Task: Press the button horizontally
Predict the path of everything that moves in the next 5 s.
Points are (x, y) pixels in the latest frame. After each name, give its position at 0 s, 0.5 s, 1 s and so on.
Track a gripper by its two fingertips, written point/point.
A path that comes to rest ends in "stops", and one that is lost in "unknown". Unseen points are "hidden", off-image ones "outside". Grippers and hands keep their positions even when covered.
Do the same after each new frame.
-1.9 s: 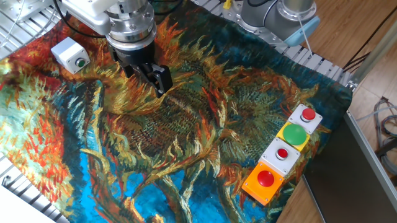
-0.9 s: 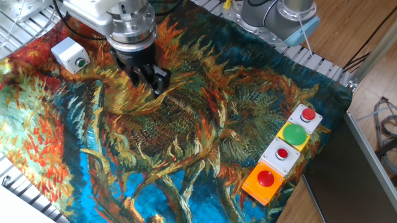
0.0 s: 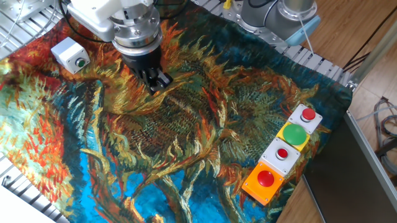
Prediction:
gripper: (153, 90)/(152, 90) (151, 92)/(151, 91) (148, 102)/(147, 102) (145, 109)/(145, 108) (142, 99)/(141, 99) (141, 90)/(127, 84) (126, 75)/(102, 63) (112, 69)/(88, 58) (106, 67)/(82, 56) (108, 67)/(84, 56) (106, 62)/(84, 51)

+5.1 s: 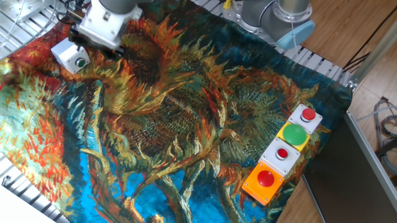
gripper: (105, 61)/(82, 50) (101, 61)/(79, 49) (104, 66)/(81, 56) (101, 73)/(78, 64) (104, 73)/(79, 64) (102, 70)/(78, 61) (98, 67)/(74, 59) (96, 67)/(72, 60) (99, 69)/(76, 62) (102, 71)/(78, 64) (96, 74)/(72, 68)

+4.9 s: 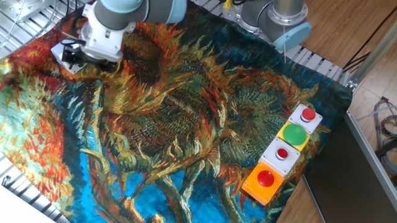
gripper: (97, 74)/(73, 67) (92, 75)/(67, 69) (87, 71)/(62, 64) (87, 71)/(63, 64) (84, 69)/(60, 63) (84, 69)/(60, 62) (82, 67)/(58, 61) (80, 66)/(56, 60) stops

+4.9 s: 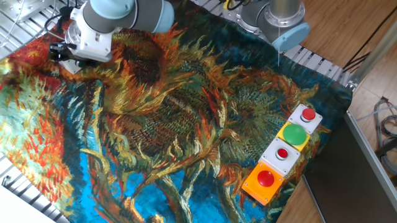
gripper: (79, 67)/(55, 62) (75, 65)/(52, 60) (74, 67)/(50, 62) (72, 67)/(49, 61) (75, 65)/(53, 60) (86, 72)/(62, 67) (94, 79)/(81, 77) (116, 97)/(116, 97) (138, 114)/(137, 113) (145, 112)/(145, 112) (146, 112)/(145, 112)

